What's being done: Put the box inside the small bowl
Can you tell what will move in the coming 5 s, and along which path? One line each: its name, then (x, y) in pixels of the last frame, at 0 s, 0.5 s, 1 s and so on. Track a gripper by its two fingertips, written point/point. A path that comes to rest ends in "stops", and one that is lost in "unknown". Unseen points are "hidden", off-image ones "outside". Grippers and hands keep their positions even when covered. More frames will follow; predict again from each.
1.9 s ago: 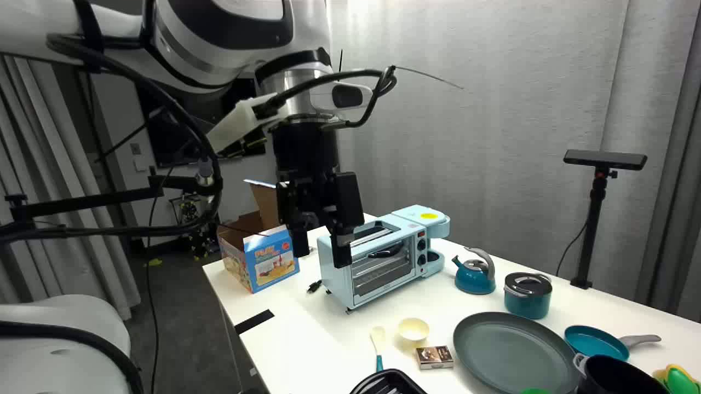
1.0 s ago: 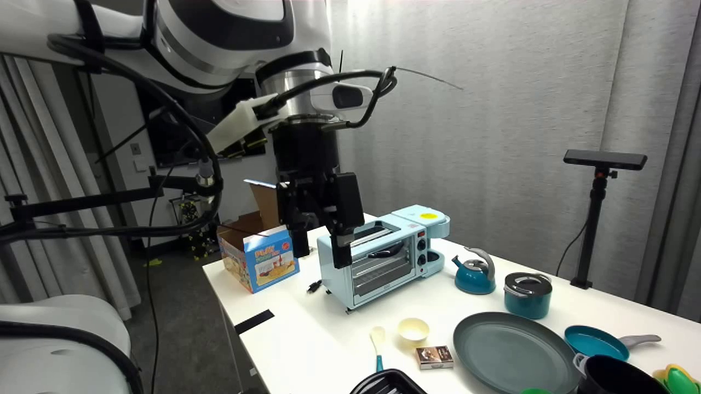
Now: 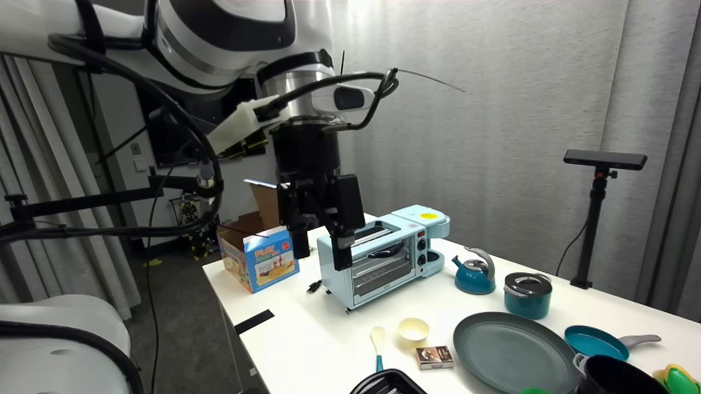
gripper: (342, 269)/(304, 259) (356, 283)/(317, 268) (374, 292)/(337, 274) (386, 304)/(352, 282) (387, 309)/(361, 286) (389, 306)/(370, 282) (396, 303)/(382, 278) (408, 313)/(396, 287) (420, 324)/(408, 297) (425, 332)/(414, 304) (425, 342)/(414, 314)

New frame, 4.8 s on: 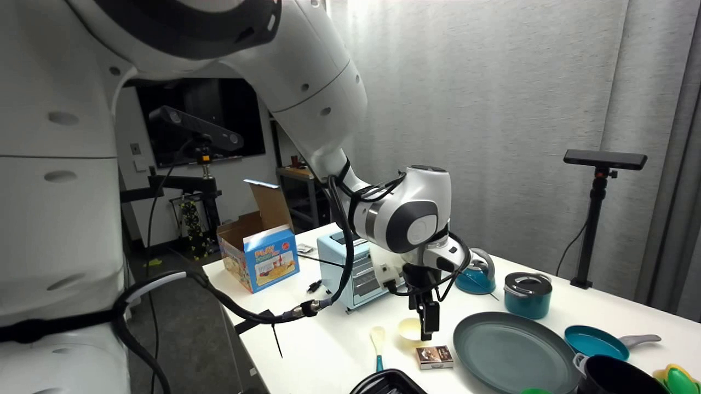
small brown printed box: (434, 357) (434, 357) (434, 357) (434, 357) (434, 357) (434, 357) (434, 353) (436, 345) (438, 336) (434, 322) (427, 309)
gripper: (424, 339)/(413, 310) (431, 345)/(419, 317) (440, 355)/(428, 327) (447, 364)/(434, 336) (446, 364)/(433, 337) (443, 367)/(431, 339) (438, 370)/(428, 345) (436, 367)/(430, 351) (438, 354)/(433, 339) (439, 328)/(433, 314) (429, 317)/(423, 304)

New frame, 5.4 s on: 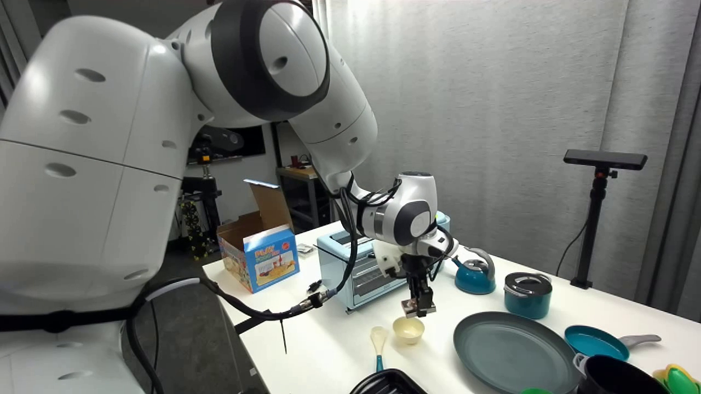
small brown printed box: (418, 306) (413, 316) (413, 325) (417, 325) (418, 321) (412, 326) stops
gripper: (421, 316)/(416, 303) (414, 323)/(408, 310) (415, 334)/(409, 321) (419, 333)/(414, 320) (421, 330)/(415, 317) (423, 329)/(413, 307) (425, 330)/(414, 308) (430, 329)/(417, 308) (425, 326)/(411, 305) (423, 334)/(408, 310) (429, 353)/(414, 324)

